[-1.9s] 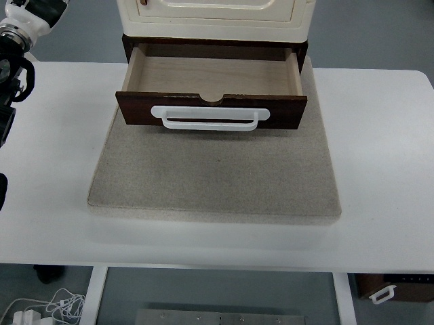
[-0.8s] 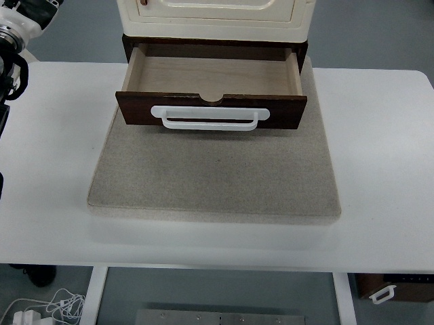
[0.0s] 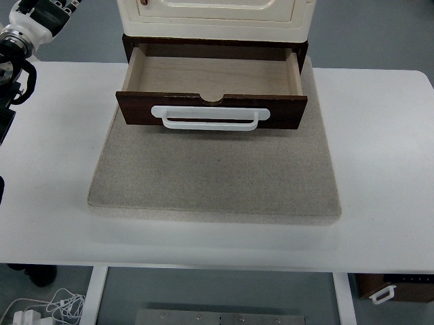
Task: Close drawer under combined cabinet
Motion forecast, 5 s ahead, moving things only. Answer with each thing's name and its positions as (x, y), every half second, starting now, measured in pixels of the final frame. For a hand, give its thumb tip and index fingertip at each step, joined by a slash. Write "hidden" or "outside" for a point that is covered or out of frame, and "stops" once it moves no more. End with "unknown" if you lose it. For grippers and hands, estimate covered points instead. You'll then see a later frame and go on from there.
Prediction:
black and white five-fingered robot hand: outside outside outside outside outside outside (277, 150)/(337, 77) (258, 208)/(316, 157) (223, 221)/(273, 182) (216, 216)/(262, 177) (216, 207)/(259, 168)

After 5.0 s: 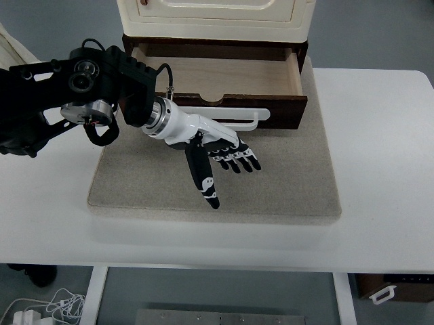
dark wooden drawer with white handle: (212, 88) (212, 88) (212, 83) (212, 81) (213, 77) (213, 74) (214, 72) (214, 70) (214, 69) (214, 66) (214, 65)
black and white five-fingered robot hand: (216, 207)/(259, 169) (212, 201)/(253, 163) (206, 182)/(245, 146) (200, 177)/(238, 141) (201, 168)/(235, 134) (202, 157)/(235, 123) (200, 153)/(231, 118) (206, 147)/(235, 111) (206, 144)/(234, 107) (203, 136)/(229, 100) (200, 131)/(224, 95)

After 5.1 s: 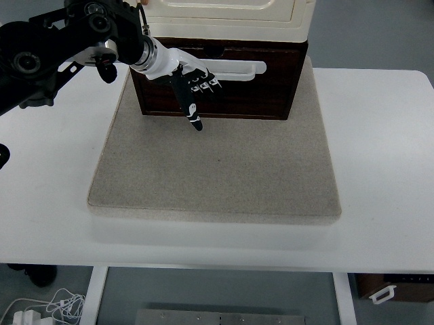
black and white five-fingered robot hand: (199, 129)/(223, 93) (199, 128)/(222, 93) (198, 124)/(221, 88) (211, 115)/(234, 77) (227, 106)/(252, 66) outside outside outside outside outside outside

